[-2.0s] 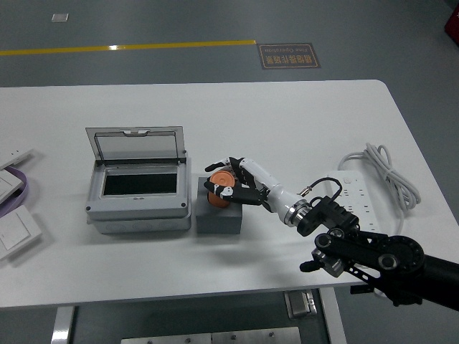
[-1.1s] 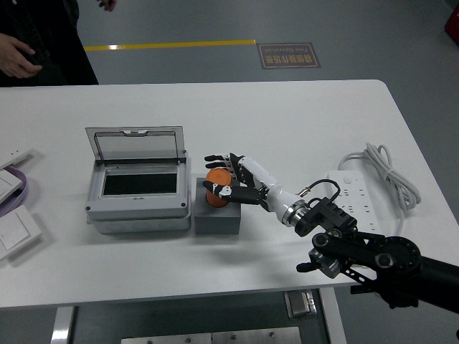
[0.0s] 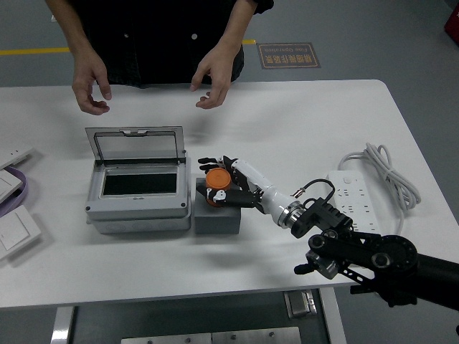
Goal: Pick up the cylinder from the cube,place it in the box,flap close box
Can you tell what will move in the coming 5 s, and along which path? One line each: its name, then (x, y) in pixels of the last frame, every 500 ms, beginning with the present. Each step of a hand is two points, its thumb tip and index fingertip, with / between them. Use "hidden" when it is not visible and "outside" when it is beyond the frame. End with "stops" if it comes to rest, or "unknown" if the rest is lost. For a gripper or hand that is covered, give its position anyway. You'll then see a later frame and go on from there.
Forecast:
orange cylinder: (218, 188) (218, 188) (219, 186) (227, 162) (214, 131) (183, 133) (171, 161) (144, 174) (141, 177) (152, 175) (160, 176)
black and white robot hand: (197, 188)/(199, 161) (204, 186)/(199, 162) (207, 181)/(199, 164) (213, 153)/(208, 141) (198, 118)/(192, 107) (152, 122)/(145, 119) (143, 163)/(137, 156) (118, 180)/(111, 173) (115, 183)/(109, 176) (130, 183)/(122, 173) (137, 182)/(128, 170)
human hand on the left: (109, 98)/(108, 109) (123, 130)/(93, 165) (123, 129)/(94, 166) (126, 128)/(94, 166) (127, 128)/(94, 166) (128, 128)/(96, 164) (128, 127)/(97, 164) stops
human hand on the right: (193, 90)/(197, 105) (168, 127)/(189, 159) (169, 126)/(190, 159) (170, 126)/(190, 160) (171, 126)/(190, 161) (172, 126)/(192, 160) (173, 126)/(194, 159) (174, 126)/(194, 160) (176, 127)/(195, 162) stops

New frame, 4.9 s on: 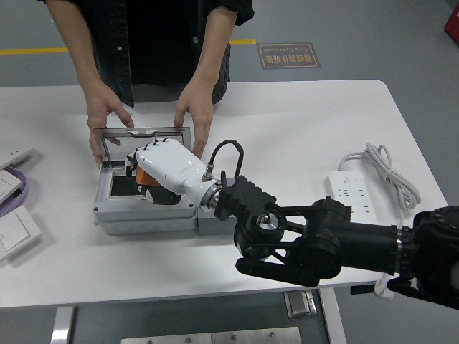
orange cylinder: (158, 176) (167, 178) (134, 193) (131, 190) stops
transparent hinged box lid: (143, 145) (143, 145) (143, 145) (143, 145) (143, 145) (143, 145) (143, 148) (143, 163) (145, 179) stops
black and white robot hand: (134, 182)/(128, 174) (146, 183)/(131, 156) (120, 191)/(110, 128) (105, 152)/(103, 92) (139, 124)/(144, 80) (149, 129)/(155, 93) (145, 152)/(148, 116) (140, 174)/(140, 138) (150, 171)/(148, 139) (186, 124)/(188, 97) (227, 100)/(231, 77)
human hand on the left: (132, 127)/(100, 166) (132, 127)/(100, 166) (132, 128)/(100, 166) (132, 128)/(100, 166) (131, 128)/(100, 166) (131, 128)/(100, 166) (131, 128)/(100, 166) (129, 131)/(97, 167) (103, 102)/(83, 129) (68, 55)/(68, 71) outside
human hand on the right: (178, 127)/(196, 162) (178, 127)/(196, 162) (179, 127)/(196, 162) (179, 127)/(196, 162) (179, 127)/(196, 162) (179, 127)/(196, 163) (178, 127)/(196, 162) (178, 129)/(198, 159) (180, 109)/(198, 126) (185, 75)/(194, 82) outside

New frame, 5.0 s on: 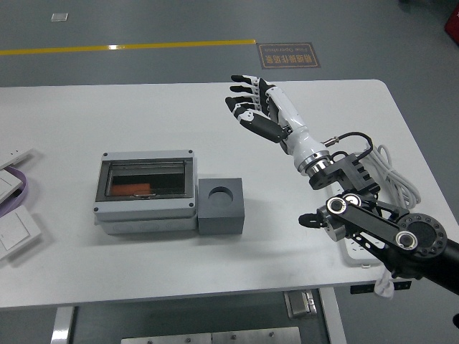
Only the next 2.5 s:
black and white robot hand: (227, 100)/(231, 77) (252, 89)/(257, 72) (273, 71)/(282, 44) (284, 61)/(291, 35) (292, 50)/(295, 33) (308, 48)/(312, 32)

